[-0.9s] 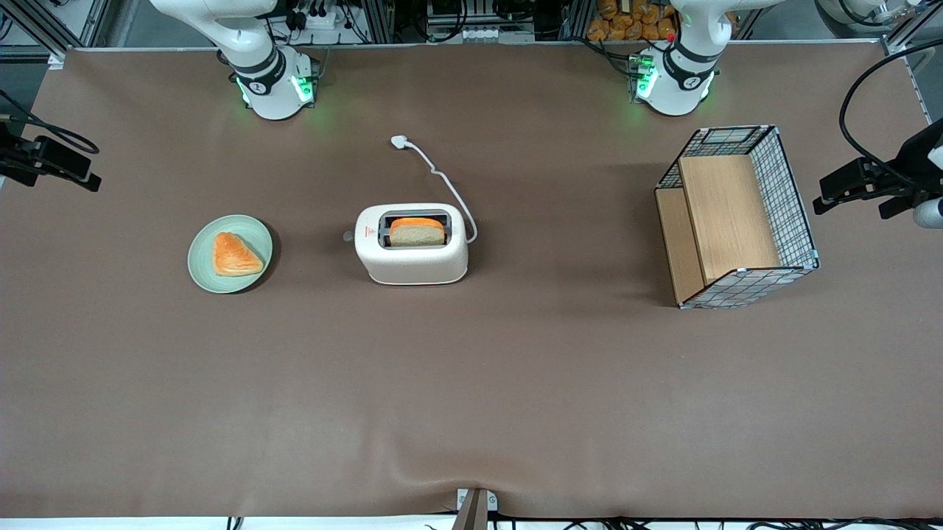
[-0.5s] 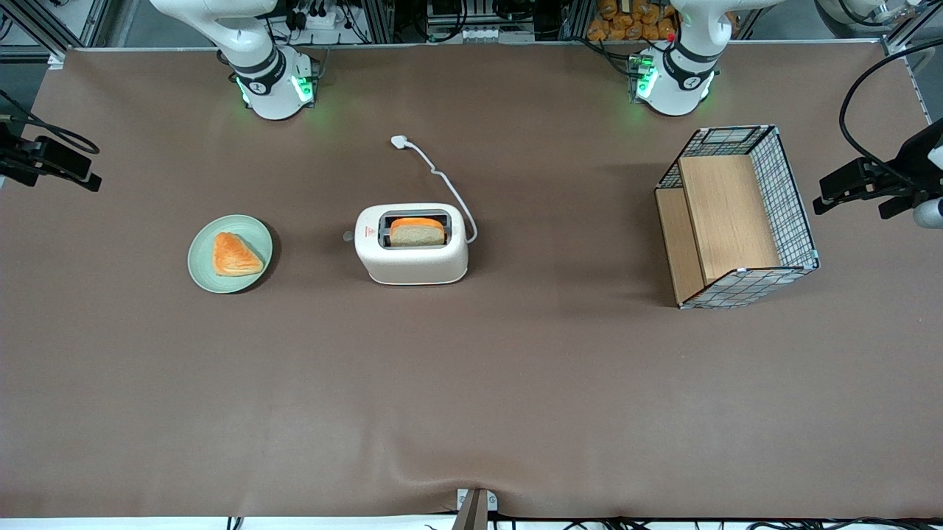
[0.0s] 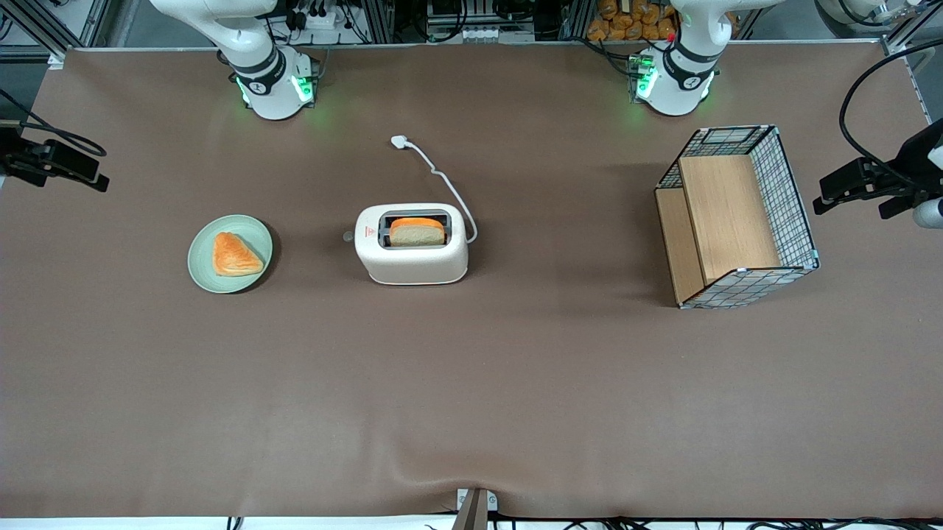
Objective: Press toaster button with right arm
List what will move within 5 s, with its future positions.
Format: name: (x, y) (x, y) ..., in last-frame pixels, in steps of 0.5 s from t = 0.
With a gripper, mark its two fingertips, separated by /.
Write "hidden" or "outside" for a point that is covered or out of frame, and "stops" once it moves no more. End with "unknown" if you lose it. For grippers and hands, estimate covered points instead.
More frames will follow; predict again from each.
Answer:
gripper: (49, 181)/(106, 185) (122, 163)/(173, 162) (194, 183)/(237, 180) (251, 197)/(289, 193) (294, 209)/(312, 208) (326, 223)/(330, 223) (338, 228)/(338, 228) (344, 229)/(344, 229) (344, 233)/(344, 233) stops

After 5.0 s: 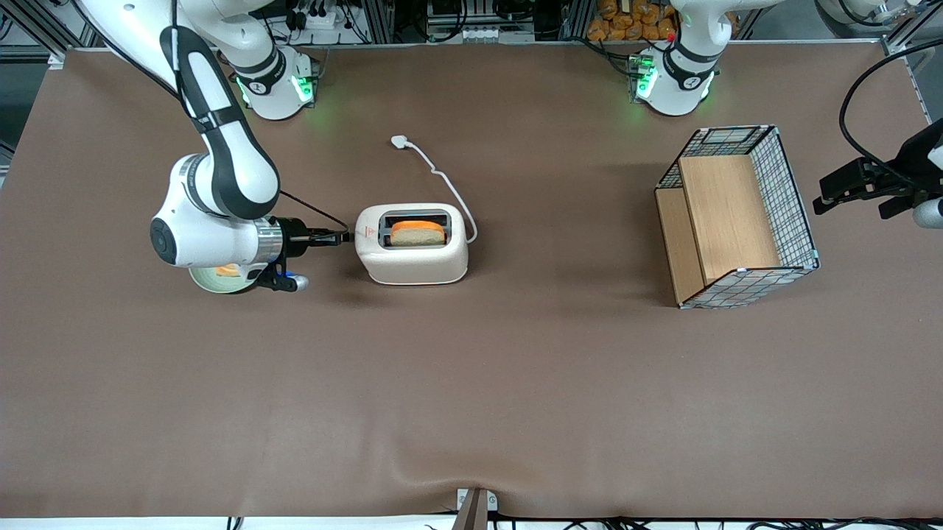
gripper: (348, 236)/(348, 236) (349, 239)/(350, 239) (351, 243)/(351, 243) (352, 244)/(352, 244) (352, 245)/(353, 245) (352, 245)/(353, 245) (343, 244)/(344, 244) (295, 256)/(308, 258) (201, 265)/(240, 267) (89, 237)/(136, 239) (63, 216)/(114, 215)

